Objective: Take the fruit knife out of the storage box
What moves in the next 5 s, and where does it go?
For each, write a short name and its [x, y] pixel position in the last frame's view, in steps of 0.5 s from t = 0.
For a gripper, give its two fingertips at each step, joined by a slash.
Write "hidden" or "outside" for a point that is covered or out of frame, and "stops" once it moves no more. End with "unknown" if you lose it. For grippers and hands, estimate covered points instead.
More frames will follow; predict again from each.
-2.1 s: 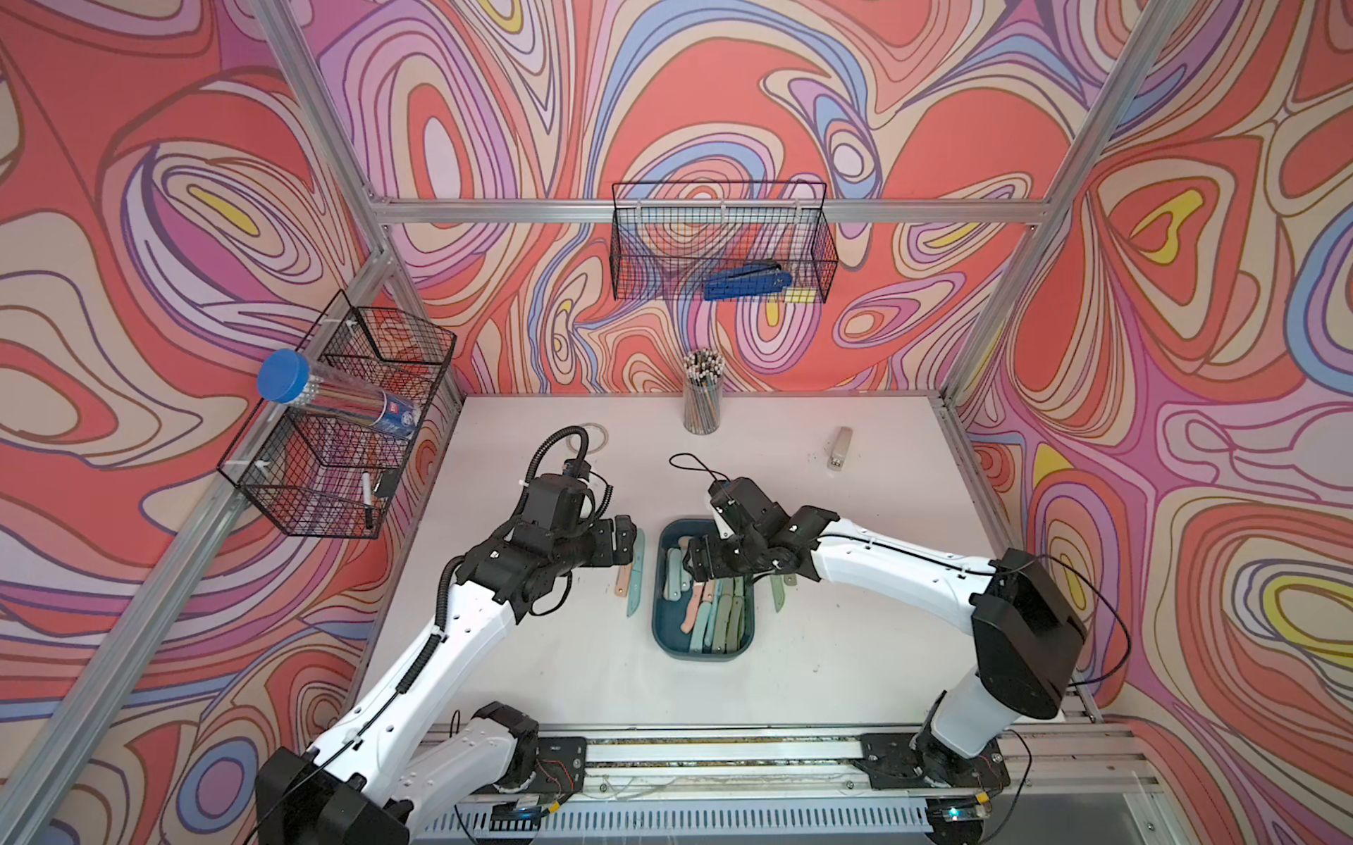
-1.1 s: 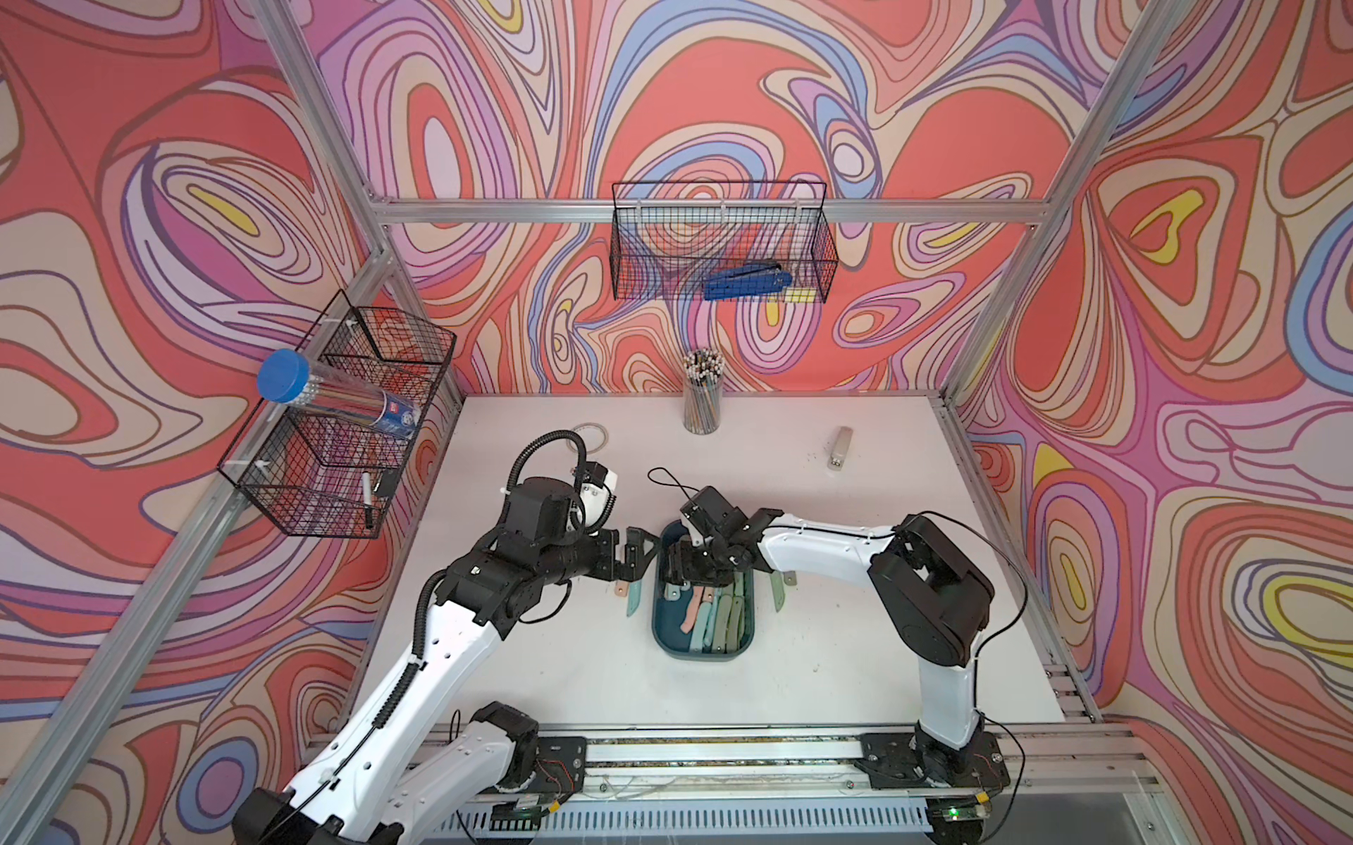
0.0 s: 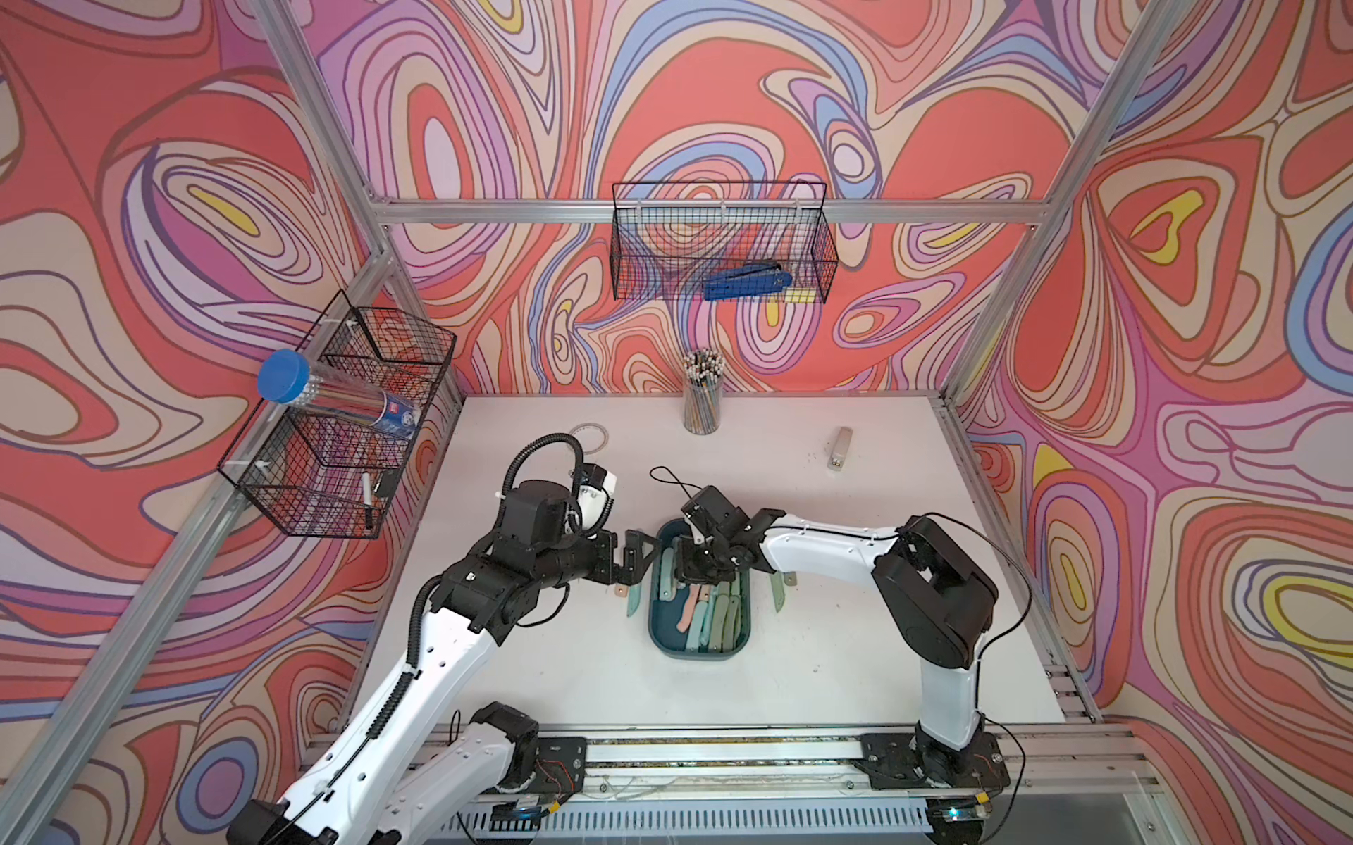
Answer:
light blue folded knife: [683, 558] [687, 549] [756, 530] [794, 548] [798, 558] [795, 559] stops
robot's left gripper: [611, 536]/[660, 545] [612, 536]/[660, 545] [628, 541]/[673, 556] [637, 546]/[681, 564] stops
robot's right gripper: [676, 574]/[681, 575] [686, 566]/[691, 566] [768, 537]/[773, 538] [787, 566]/[791, 567] [796, 575]/[799, 576] [790, 571]/[794, 573] [785, 570]/[788, 572] [779, 570]/[783, 572] [783, 574]/[796, 579] [785, 567]/[795, 571] [783, 557]/[789, 559]

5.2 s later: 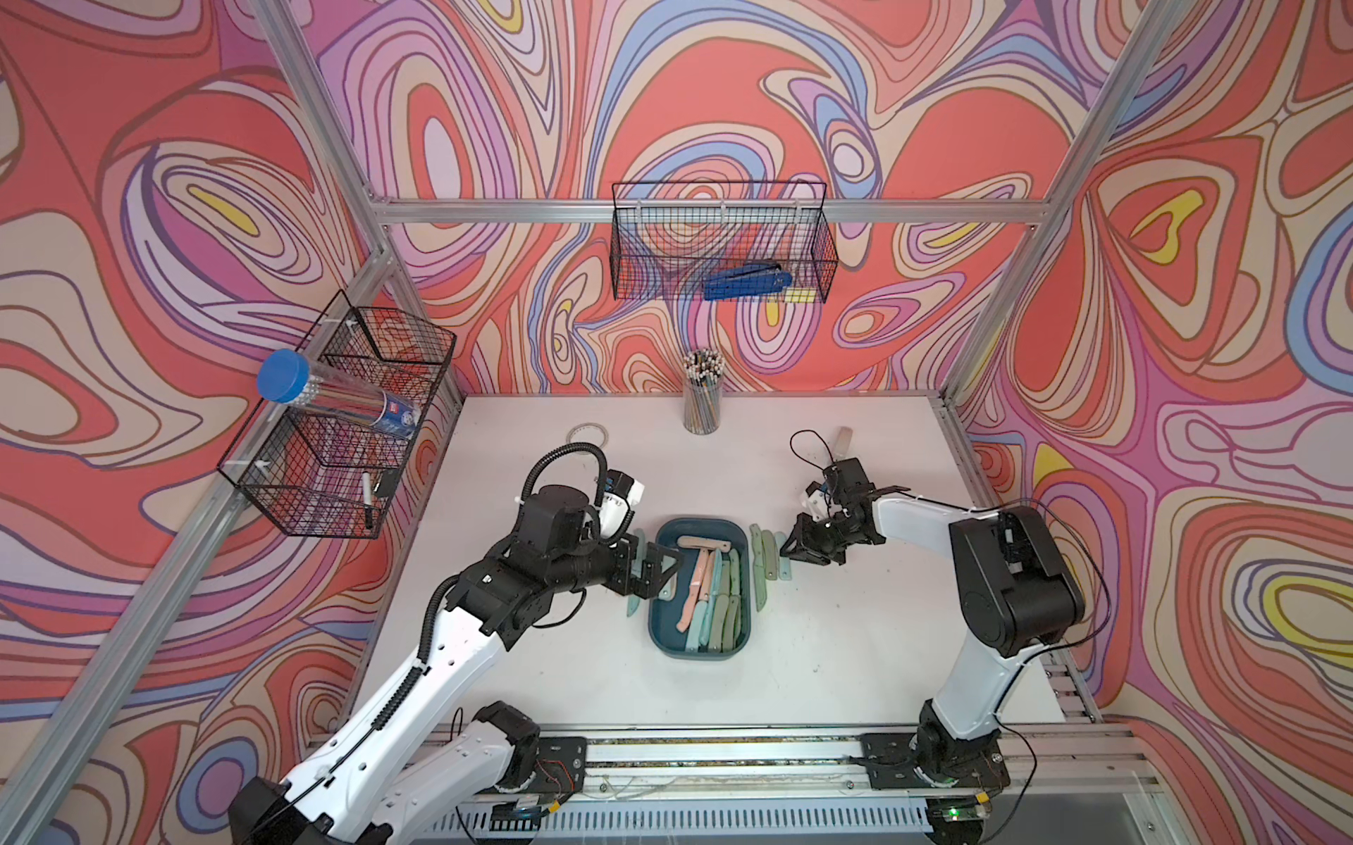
robot's right gripper: [781, 554]/[790, 558] [789, 516]/[814, 524] [730, 525]/[776, 528] [686, 566]/[716, 567] [662, 576]/[685, 578] [662, 575]/[674, 576] [674, 576]/[678, 577] [672, 573]/[685, 573] [673, 573]/[687, 573] [678, 571]/[688, 571] [680, 577]/[697, 574]

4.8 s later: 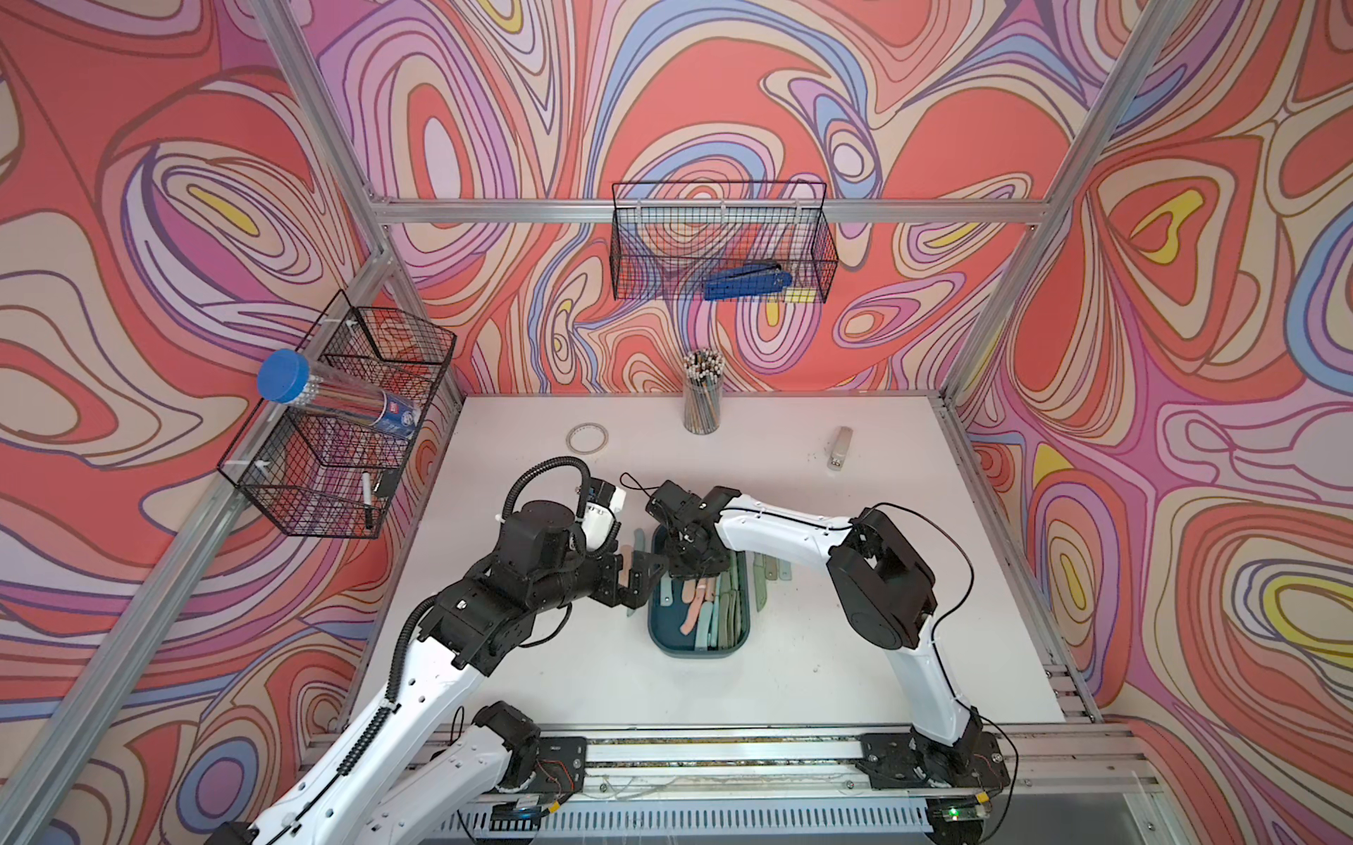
pink folded knife: [689, 579] [689, 579] [689, 579] [689, 564] [734, 546] [792, 553] stops
robot's right gripper: [682, 573]/[697, 572] [681, 578]/[696, 575] [682, 575]/[692, 573] [679, 558]/[690, 557] [726, 535]/[737, 534] [802, 551]/[813, 551] [794, 561]/[805, 561] [790, 555]/[802, 554] [788, 549]/[809, 549] [787, 501]/[838, 504] [724, 525]/[760, 520]

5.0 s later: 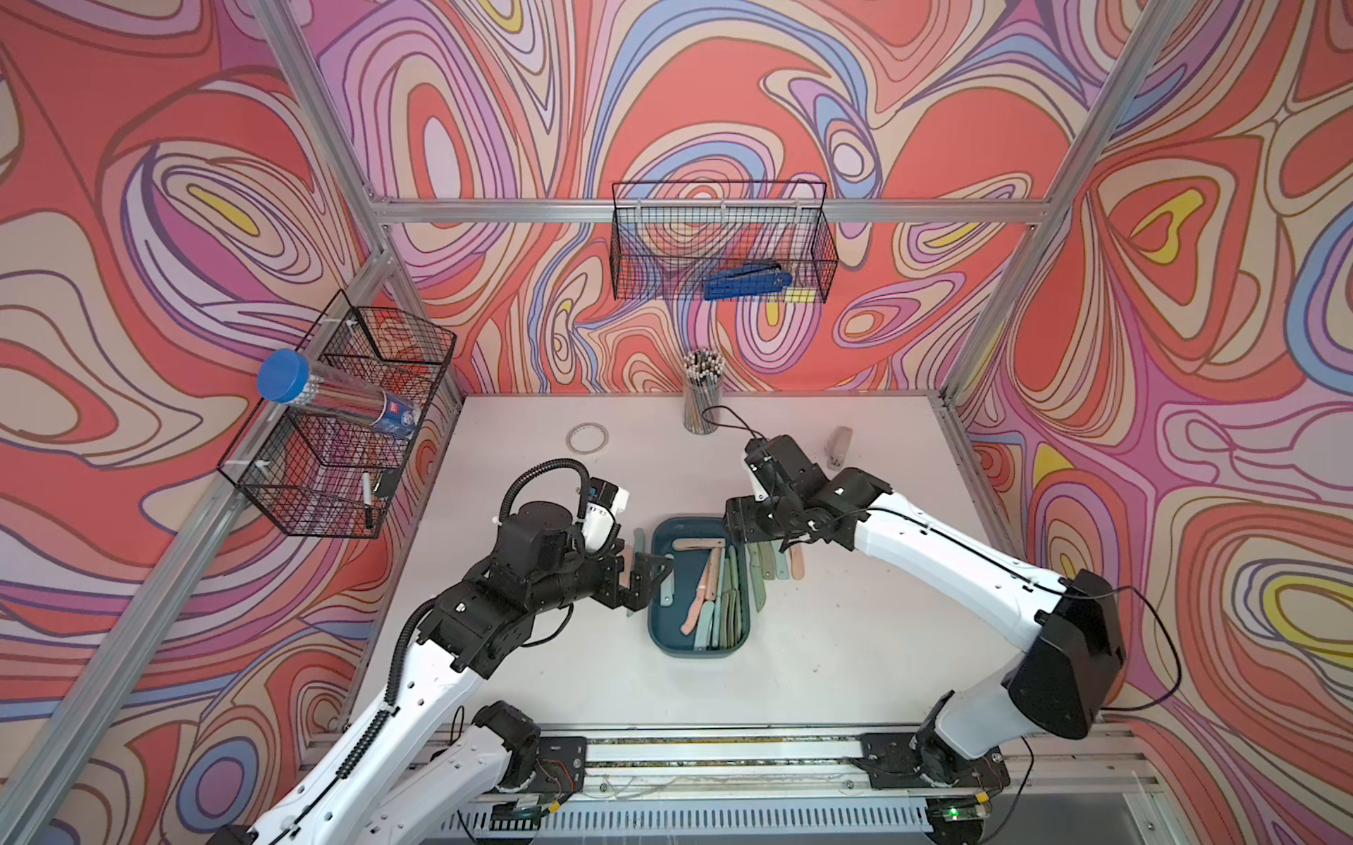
long teal knife: [721, 594] [721, 594] [721, 594] [719, 594] [723, 594] [719, 584] [772, 554] [809, 563] stops
robot's right gripper: [724, 525]/[760, 520] [713, 571]/[730, 569] [718, 574]/[731, 573] [716, 574]/[726, 573] [718, 569]/[721, 568] [712, 547]/[716, 547] [767, 515]/[770, 516] [804, 531]/[807, 532] stops

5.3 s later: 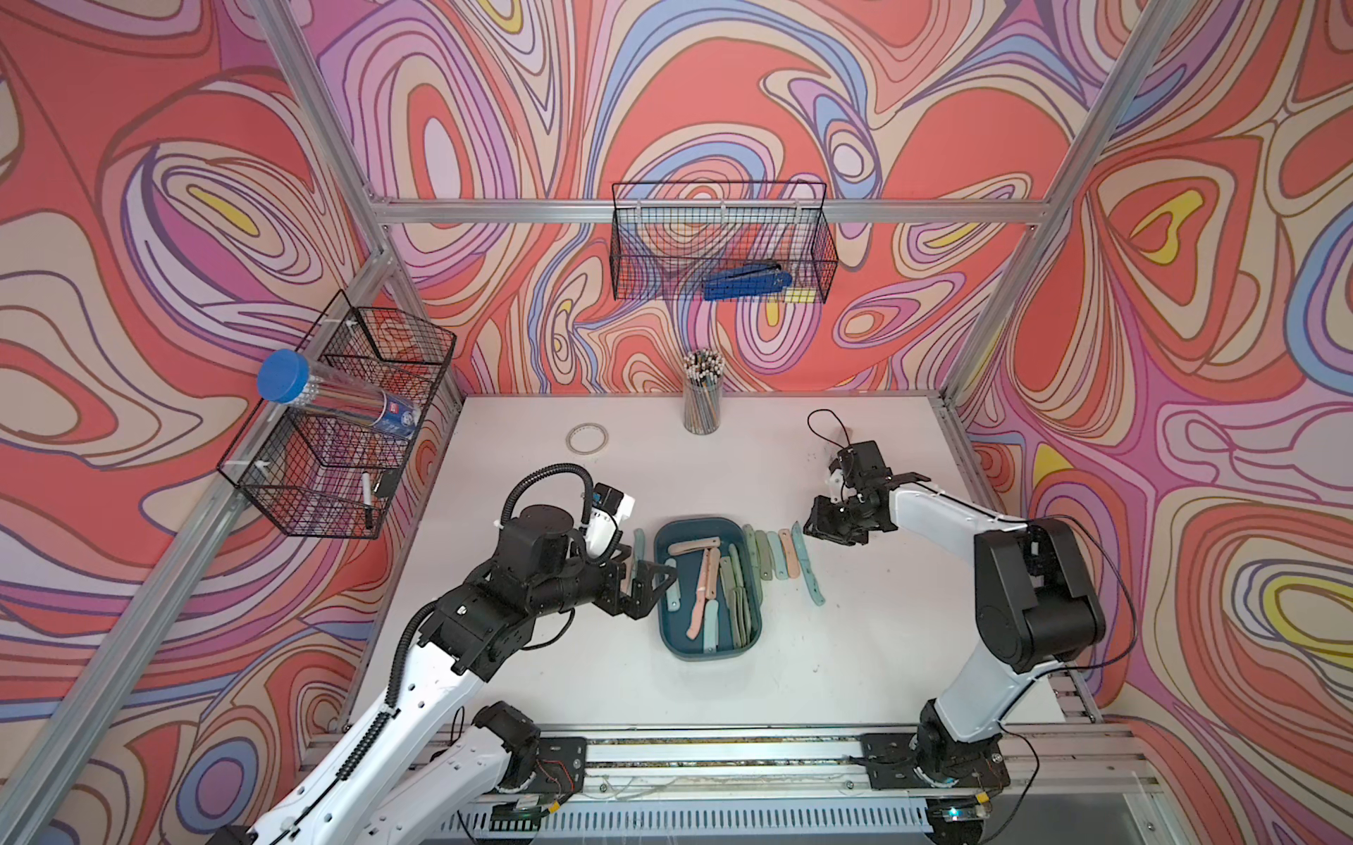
pink folded knife: [712, 572] [712, 572] [712, 572] [712, 572] [712, 572] [712, 574] [712, 575] [712, 575] [712, 575] [732, 565] [765, 549]
robot's right gripper: [804, 530]/[819, 534] [787, 514]/[808, 518] [720, 552]/[743, 549] [705, 588]/[727, 585] [706, 584]/[723, 582] [708, 579]/[716, 579] [711, 576]/[715, 576] [712, 577]/[716, 577] [708, 580]/[716, 580] [710, 583]/[716, 582] [709, 557]/[715, 556]

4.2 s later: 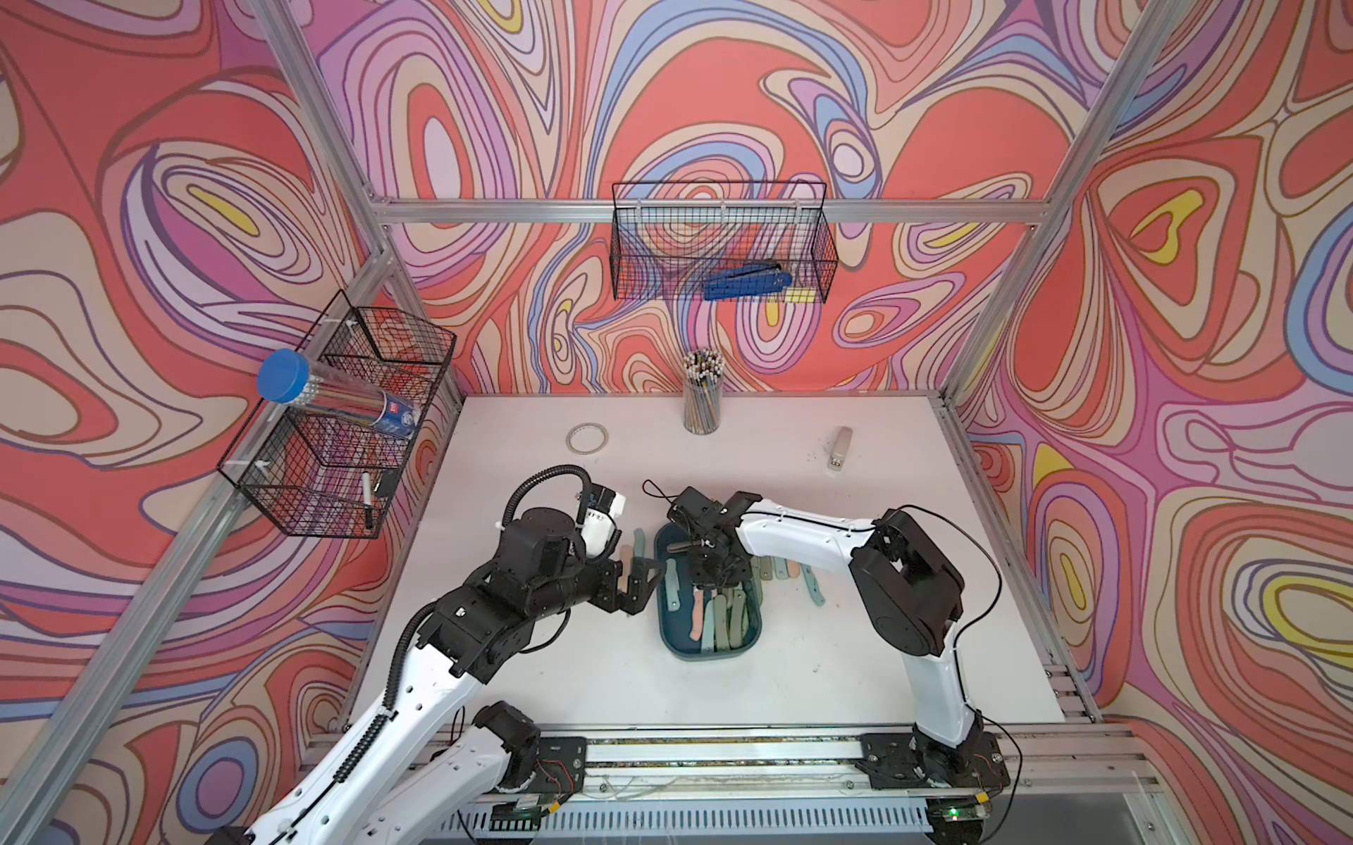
pink folded knife: [712, 575] [745, 559] [778, 543] [839, 541] [824, 555] [818, 551] stops
robot's left gripper: [616, 547]/[666, 567] [616, 547]/[666, 567] [621, 550]/[669, 571] [631, 555]/[676, 578] [631, 555]/[676, 578] [630, 555]/[676, 577] [629, 554]/[675, 576] [620, 549]/[670, 567] [648, 568]/[701, 583] [685, 567]/[728, 577] [696, 572]/[716, 575]
robot's right gripper: [708, 583]/[717, 582] [710, 580]/[716, 579] [740, 544]/[746, 544] [832, 547]/[839, 550] [820, 563]/[828, 565] [812, 558]/[820, 560] [811, 557]/[821, 559] [822, 520]/[837, 525] [828, 534]/[844, 539] [832, 528]/[865, 541] [823, 530]/[869, 549]

